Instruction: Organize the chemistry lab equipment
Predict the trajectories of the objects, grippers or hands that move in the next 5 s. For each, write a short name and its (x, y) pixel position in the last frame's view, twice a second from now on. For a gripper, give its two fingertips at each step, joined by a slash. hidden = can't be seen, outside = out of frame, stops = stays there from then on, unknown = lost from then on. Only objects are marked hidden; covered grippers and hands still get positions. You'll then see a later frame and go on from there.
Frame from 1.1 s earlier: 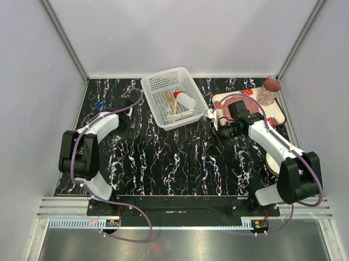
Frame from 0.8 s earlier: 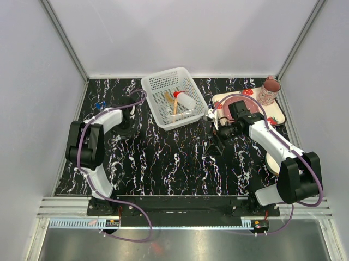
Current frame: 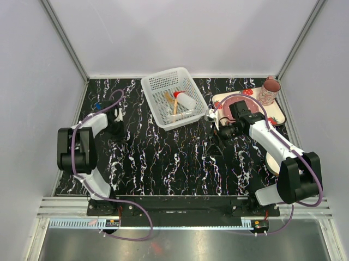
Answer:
blue-capped test tube: hidden hidden (179, 138) (183, 137) (185, 137) (187, 137) (188, 143) (189, 147) (180, 144) (171, 139) hidden
left gripper: (123, 141)/(117, 141) (148, 142)/(143, 143) (174, 140)/(172, 142) (183, 135)/(181, 138) (183, 132)/(181, 135) (184, 128)/(181, 132) (185, 135)/(183, 138) (187, 142)/(185, 145) (179, 139)/(176, 141) (159, 131)/(156, 133) (115, 119)/(110, 121)
right gripper: (204, 155)/(222, 156) (198, 154)/(211, 154) (190, 152)/(198, 153) (188, 149)/(193, 150) (190, 148)/(193, 150) (191, 147)/(194, 150) (192, 152)/(195, 155) (193, 156)/(196, 158) (194, 159)/(204, 158) (196, 161)/(213, 158) (198, 158)/(215, 156)

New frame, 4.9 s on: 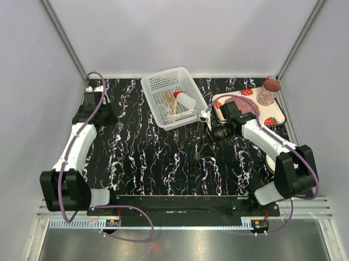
left gripper: (117, 121)/(112, 123) (110, 114)/(105, 116) (104, 108)/(99, 110) (103, 108)/(98, 110) (103, 108)/(98, 110) (103, 108)/(98, 110) (104, 109)/(99, 111) (105, 109)/(99, 111) (106, 109)/(99, 112) (108, 108)/(100, 116) (110, 108)/(103, 122)
right gripper: (198, 158)/(215, 156) (198, 158)/(215, 156) (198, 158)/(215, 156) (198, 158)/(215, 156) (198, 158)/(215, 156) (198, 158)/(215, 156) (198, 158)/(215, 156) (198, 158)/(215, 157) (198, 158)/(216, 157) (211, 145)/(228, 145) (229, 126)/(246, 127)

